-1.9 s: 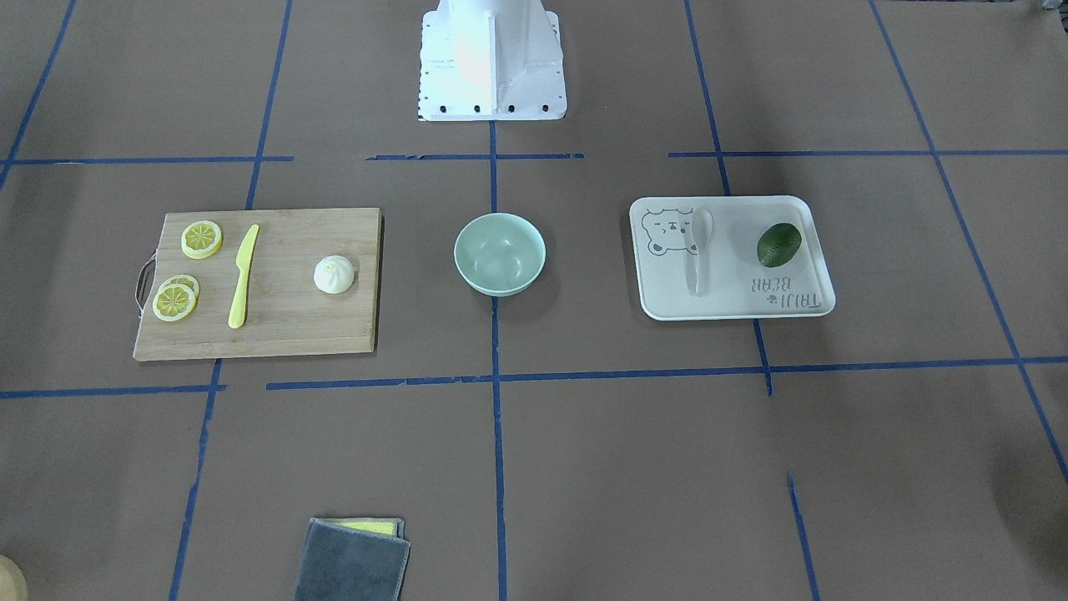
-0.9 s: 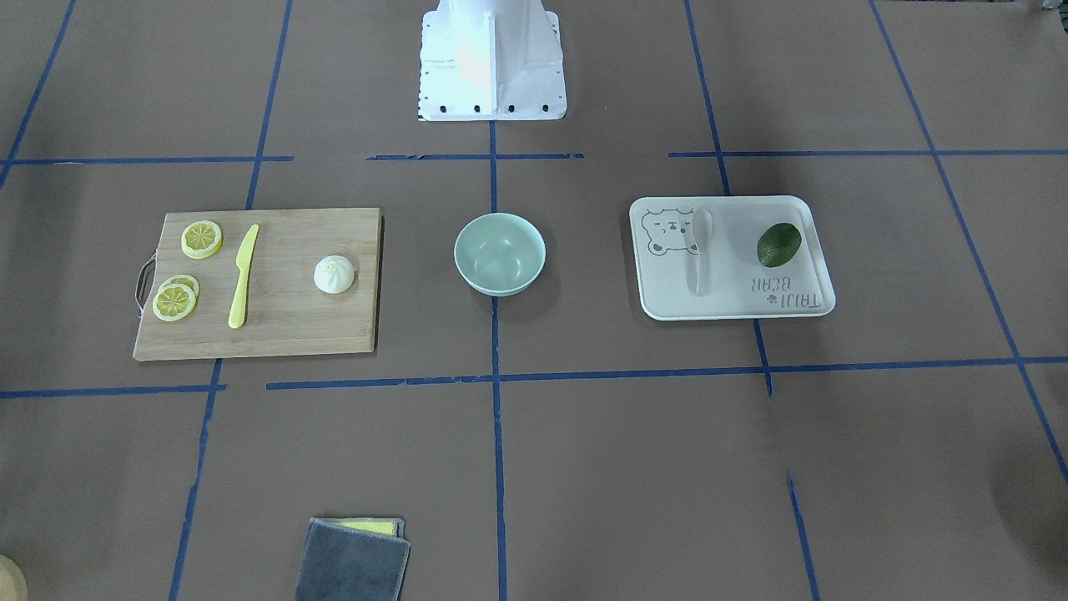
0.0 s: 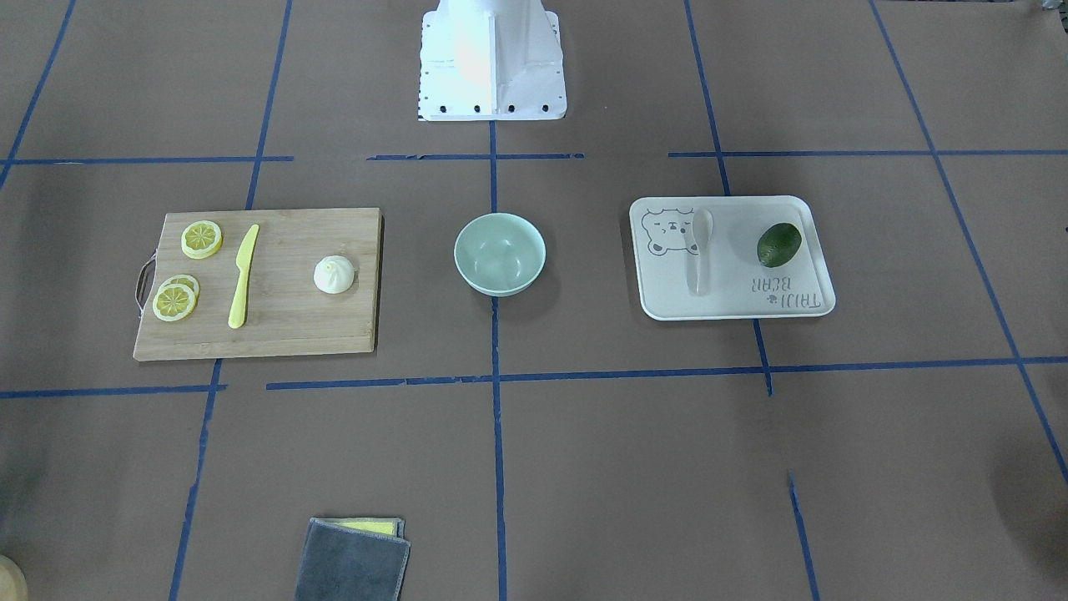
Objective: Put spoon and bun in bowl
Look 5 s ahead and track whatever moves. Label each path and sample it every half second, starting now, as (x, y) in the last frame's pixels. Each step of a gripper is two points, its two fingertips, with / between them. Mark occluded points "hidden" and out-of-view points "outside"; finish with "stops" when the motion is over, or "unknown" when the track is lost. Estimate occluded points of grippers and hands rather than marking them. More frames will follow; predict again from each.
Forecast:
white spoon: (699, 249) (699, 249) (699, 249) (699, 249) (699, 249) (699, 249) (699, 249) (679, 251) (635, 256) (551, 267) (538, 268)
robot's left gripper: outside (965, 292)/(896, 261) (826, 292)/(769, 275) (735, 279)/(689, 273) (718, 278)/(679, 274) (718, 276)/(686, 274) (715, 276)/(691, 274) (698, 271)/(687, 271) (639, 271)/(629, 273) (556, 276)/(546, 280) (535, 268)/(523, 273)

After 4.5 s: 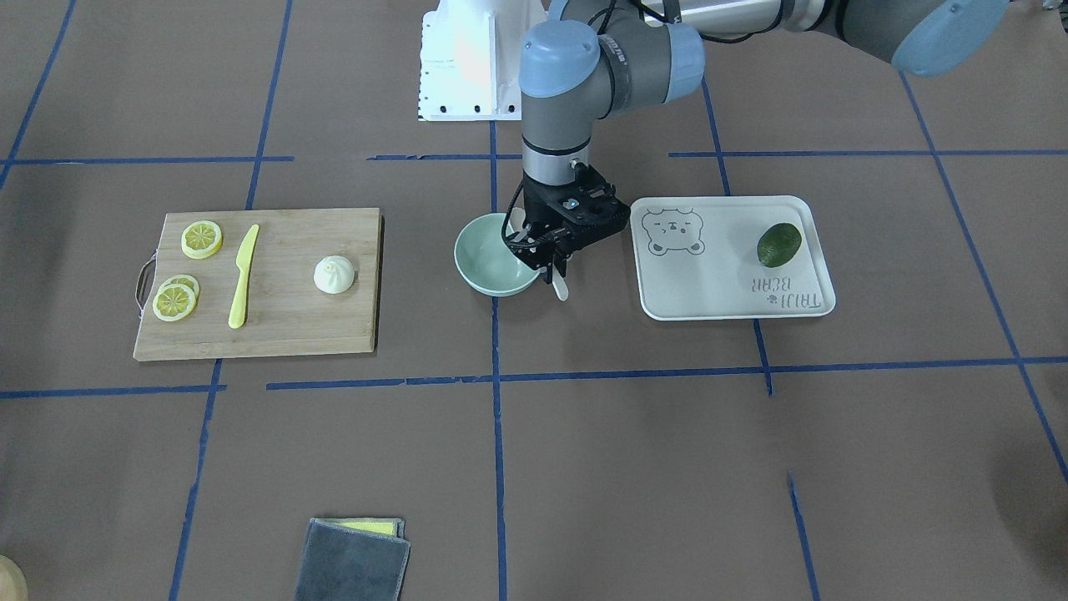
white spoon: (552, 267) (539, 268) (526, 269) (514, 270) stops
robot's left gripper: (559, 275)/(549, 280) (535, 268)/(523, 273) (550, 257)/(514, 267) (676, 258)/(607, 247) (1055, 311)/(963, 282) outside outside outside outside stops
robot's right gripper: outside outside outside outside outside (140, 307)/(66, 346) (291, 277)/(218, 305) (360, 255)/(295, 271) (338, 259)/(287, 272) (353, 262)/(307, 275) (353, 268)/(314, 279)

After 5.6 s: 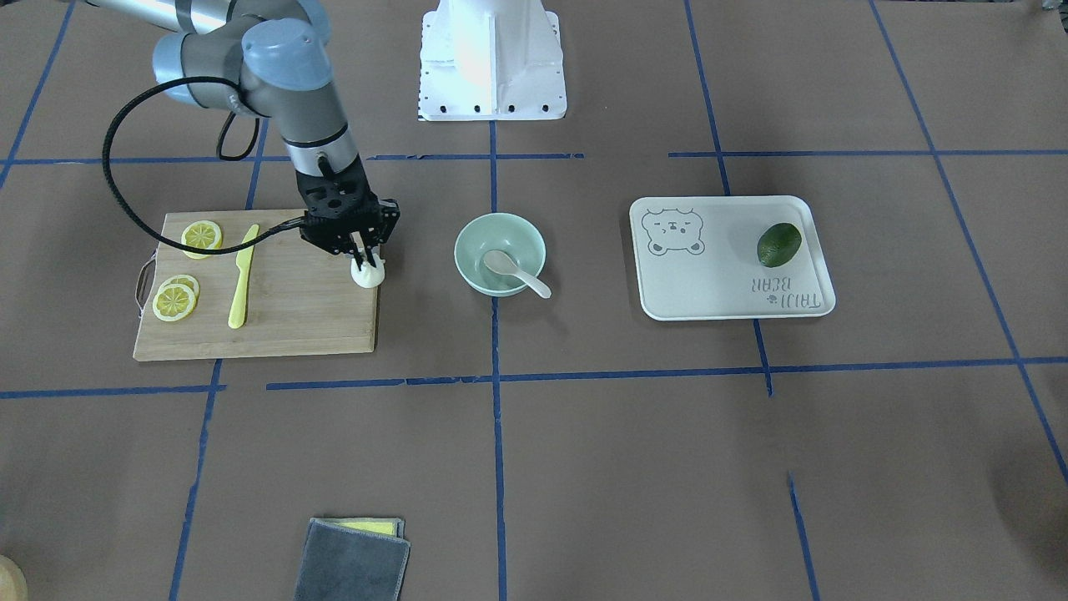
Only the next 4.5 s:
white bun: (367, 270) (441, 263) (492, 258) (487, 261) stops
robot's right gripper: (371, 267)/(363, 269) (470, 240)/(462, 241) (505, 258)/(482, 260) (519, 249)/(460, 256) (443, 290)/(373, 306) (185, 341)/(99, 376) outside outside stops

